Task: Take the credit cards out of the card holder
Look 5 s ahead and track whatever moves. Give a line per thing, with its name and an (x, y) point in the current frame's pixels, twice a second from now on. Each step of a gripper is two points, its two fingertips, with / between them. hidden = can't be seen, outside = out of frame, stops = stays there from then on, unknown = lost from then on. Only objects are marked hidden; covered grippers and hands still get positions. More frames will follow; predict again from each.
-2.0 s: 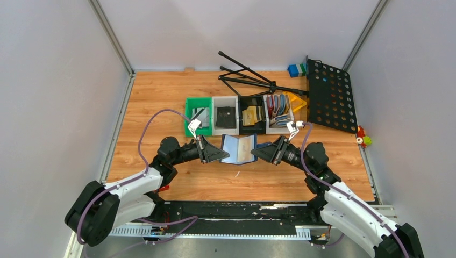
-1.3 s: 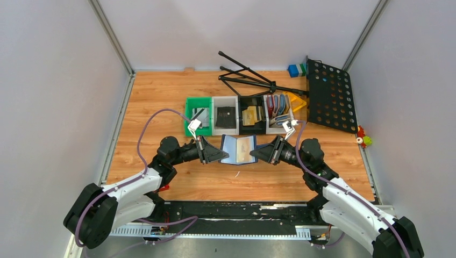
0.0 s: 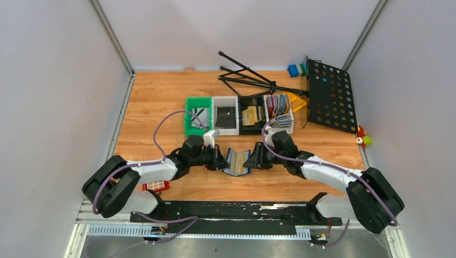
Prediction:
blue card holder: (237, 162) (236, 164) (234, 165) (236, 165) (238, 163) (235, 159) (237, 157) (237, 155) stops
gold credit card: (234, 163) (232, 165) (229, 166) (229, 165) (229, 162) (227, 158) (228, 156) (228, 154) (229, 153) (230, 153) (234, 151)
robot's left gripper: (231, 166)/(231, 166) (229, 169)/(229, 169) (220, 169)/(225, 169) (226, 169)/(227, 169) (226, 166)/(226, 166) (223, 161)/(223, 161) (225, 159)/(225, 159) stops
robot's right gripper: (244, 165)/(247, 166) (242, 168)/(245, 168) (243, 167)/(244, 167) (243, 168)/(244, 168) (247, 162)/(257, 162) (240, 160)/(244, 159) (235, 158)/(238, 157) (233, 158)/(236, 157) (236, 156)/(236, 156) (236, 157)/(236, 157) (240, 154)/(240, 154)

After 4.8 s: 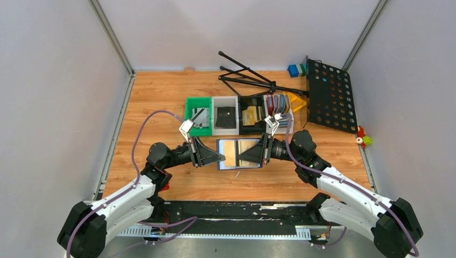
blue card holder: (239, 154) (236, 152) (225, 160) (222, 164) (220, 165) (219, 166) (224, 161) (229, 152) (233, 149) (234, 150) (233, 153)
gold credit card: (231, 153) (239, 149) (251, 132) (253, 120) (251, 118) stops
robot's left gripper: (224, 156)/(224, 156) (222, 155)/(222, 155) (216, 162)/(216, 162) (211, 167)/(211, 167) (210, 168)/(210, 168) (209, 168)/(209, 168) (213, 165)/(213, 165) (218, 154)/(218, 154) (219, 152)/(219, 152) (220, 152)/(220, 152) (211, 150)/(216, 150)
robot's right gripper: (238, 156)/(238, 156) (245, 152)/(245, 152) (256, 136)/(256, 136) (257, 118)/(257, 118) (251, 113)/(251, 113) (249, 113)/(258, 114) (245, 137)/(260, 135) (245, 154)/(255, 152) (243, 153)/(246, 152) (243, 150)/(244, 150) (245, 153)/(245, 153)

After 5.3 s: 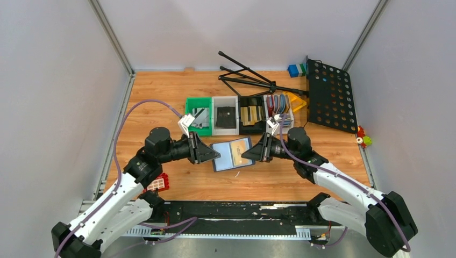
blue card holder: (232, 155) (231, 152) (229, 150) (227, 151) (225, 155) (224, 157) (224, 157) (226, 157) (230, 158) (235, 164) (236, 167)
robot's left gripper: (218, 154)/(220, 155) (226, 157)/(228, 157) (229, 156)/(229, 156) (228, 154)/(228, 154) (226, 157)/(226, 157) (222, 155)/(223, 155) (225, 155)/(225, 155) (224, 154)/(224, 154) (222, 157)/(222, 157) (225, 167)/(225, 167) (226, 172)/(226, 172)
robot's right gripper: (242, 155)/(242, 155) (238, 153)/(239, 153) (238, 152)/(238, 152) (236, 150)/(236, 150) (234, 153)/(234, 153) (234, 158)/(235, 158) (234, 157)/(234, 157) (233, 156)/(234, 157) (236, 159)/(237, 159) (241, 164)/(242, 164) (243, 167)/(244, 167)

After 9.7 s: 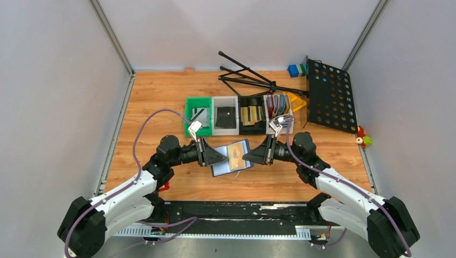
blue card holder: (232, 158) (230, 157) (229, 157) (228, 157) (227, 158) (229, 160) (232, 166) (243, 172) (252, 177) stops
robot's left gripper: (227, 158)/(228, 158) (229, 157)/(229, 157) (228, 157)/(228, 157) (228, 160)/(228, 160) (228, 160)/(229, 159) (227, 159)/(227, 159) (227, 161)/(227, 161) (227, 161)/(227, 161) (217, 168)/(220, 168) (231, 175)/(236, 179) (247, 175)/(252, 194)
robot's right gripper: (243, 157)/(243, 157) (242, 156)/(242, 157) (241, 156)/(241, 157) (239, 160)/(239, 160) (237, 160)/(237, 160) (236, 162)/(237, 163) (236, 161)/(238, 163) (237, 162)/(241, 163) (249, 171)/(262, 171) (264, 178)/(277, 180) (281, 168)/(294, 174)

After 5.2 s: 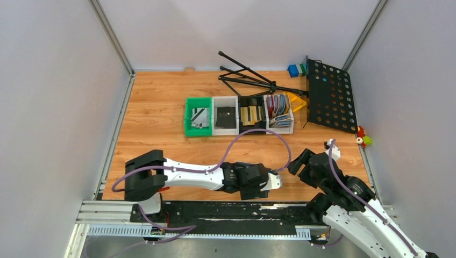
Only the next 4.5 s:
blue card holder: (252, 177) (252, 177) (249, 176) (249, 175) (248, 175) (247, 174) (246, 172) (245, 171) (241, 171) (237, 172)
robot's left gripper: (249, 175)/(252, 193) (256, 183)/(256, 190) (252, 186)/(252, 186) (246, 173)/(248, 179) (243, 173)/(244, 175) (245, 174)/(246, 176) (245, 172)/(246, 173) (247, 172)/(248, 173) (249, 172)/(251, 174) (239, 171)/(242, 175)
robot's right gripper: (288, 166)/(301, 173) (291, 166)/(304, 173) (289, 164)/(300, 171) (268, 173)/(279, 178) (260, 180)/(269, 184) (256, 177)/(264, 181) (251, 177)/(258, 180) (251, 176)/(257, 179) (249, 171)/(252, 174) (251, 170)/(253, 172)

